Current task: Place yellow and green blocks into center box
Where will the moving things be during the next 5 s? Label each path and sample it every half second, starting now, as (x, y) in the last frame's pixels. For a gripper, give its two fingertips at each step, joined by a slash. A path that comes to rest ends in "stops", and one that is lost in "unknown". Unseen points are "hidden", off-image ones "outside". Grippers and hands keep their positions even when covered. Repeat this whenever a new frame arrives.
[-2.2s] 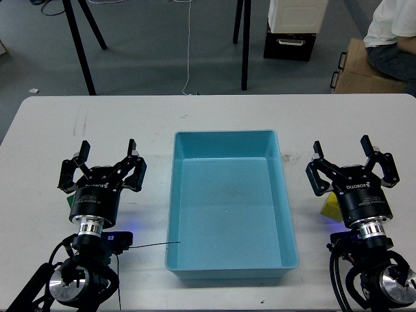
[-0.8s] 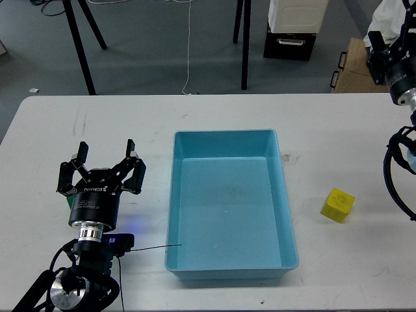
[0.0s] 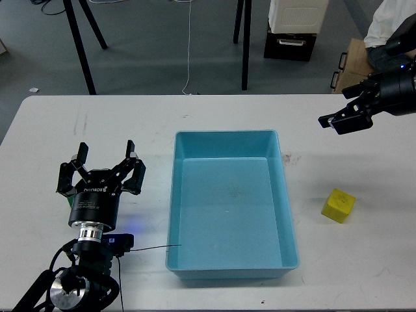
yellow block: (338, 205) (338, 205) (338, 205) (338, 205) (338, 205) (330, 183) (279, 153) (235, 155) (228, 177) (220, 199) (218, 203)
robot's left gripper: (91, 146)/(133, 145) (90, 146)/(133, 145) (91, 146)/(133, 145) (87, 146)/(130, 145) (87, 147)/(129, 145) (87, 147)/(129, 145) (87, 147)/(129, 145) (69, 141)/(112, 137) (67, 131)/(110, 128) (11, 70)/(65, 82) outside
robot's right gripper: (315, 109)/(339, 89) (343, 172)/(360, 143) (341, 206)/(356, 179) (334, 218)/(348, 192) (337, 221)/(347, 203) (334, 198)/(336, 195) (269, 124)/(271, 120) (229, 187)/(229, 182) (217, 216)/(222, 183) (189, 138)/(207, 109) (76, 20)/(108, 28)

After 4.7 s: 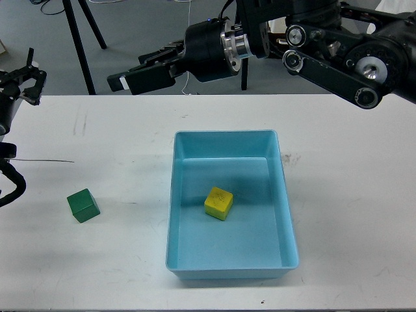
green block: (83, 205) (83, 205) (83, 205) (83, 205) (83, 205) (83, 205) (83, 205) (82, 204) (87, 151) (199, 157) (217, 180)
robot's left gripper: outside/(33, 57) outside (25, 17)/(13, 30) (96, 107)/(69, 89) (103, 183)/(85, 152) (97, 213)/(82, 184) (94, 207)/(79, 183) (89, 201)/(85, 194) (96, 133)/(93, 127) (218, 152)/(217, 144) (224, 184)/(223, 175)
robot's right gripper: (121, 85)/(148, 67) outside outside (413, 11)/(372, 46) outside/(399, 107) outside/(399, 112) outside/(397, 115) outside/(397, 116) outside/(402, 137) outside/(412, 156) outside

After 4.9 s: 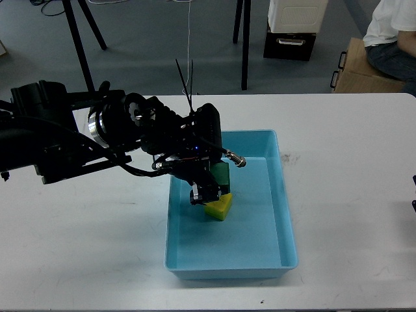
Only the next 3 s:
green block: (217, 178) (215, 191) (224, 196) stops
robot's left gripper: (225, 179)/(225, 171) (223, 199)/(220, 176) (232, 208)/(228, 170) (271, 158)/(252, 126) outside/(178, 27) (111, 68)/(142, 102) (76, 112)/(118, 123)
robot's right gripper: outside outside outside outside/(407, 156) (397, 59)/(358, 86) (378, 86)/(331, 99) (402, 135)/(358, 133)

